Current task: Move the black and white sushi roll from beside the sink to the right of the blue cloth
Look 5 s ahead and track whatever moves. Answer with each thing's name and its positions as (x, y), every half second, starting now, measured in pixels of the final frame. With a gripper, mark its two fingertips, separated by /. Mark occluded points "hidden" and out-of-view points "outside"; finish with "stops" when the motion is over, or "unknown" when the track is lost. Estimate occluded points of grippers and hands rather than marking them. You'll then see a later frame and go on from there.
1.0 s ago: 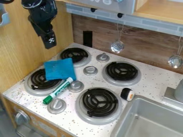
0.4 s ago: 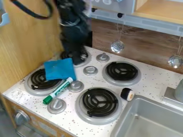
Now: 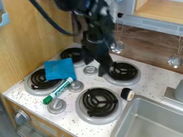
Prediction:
black and white sushi roll: (127, 94) (127, 94) (127, 94) (128, 94) (129, 93) (129, 93) (124, 86) (112, 72) (97, 63) (92, 67) (86, 72)
black robot gripper: (87, 63)/(102, 76) (105, 78)/(121, 88) (117, 88)/(135, 95) (120, 91)/(137, 98) (120, 93)/(137, 100) (121, 96)/(135, 102) (118, 91)/(128, 95) (105, 77)/(115, 80) (92, 69)/(102, 71) (86, 71)/(96, 74) (81, 76)/(90, 79)

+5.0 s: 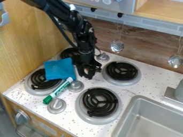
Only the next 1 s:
black and white sushi roll: (86, 72) (85, 74) (84, 76)
black robot gripper: (81, 76)/(90, 79) (77, 69)/(87, 74) (73, 61)/(83, 68)

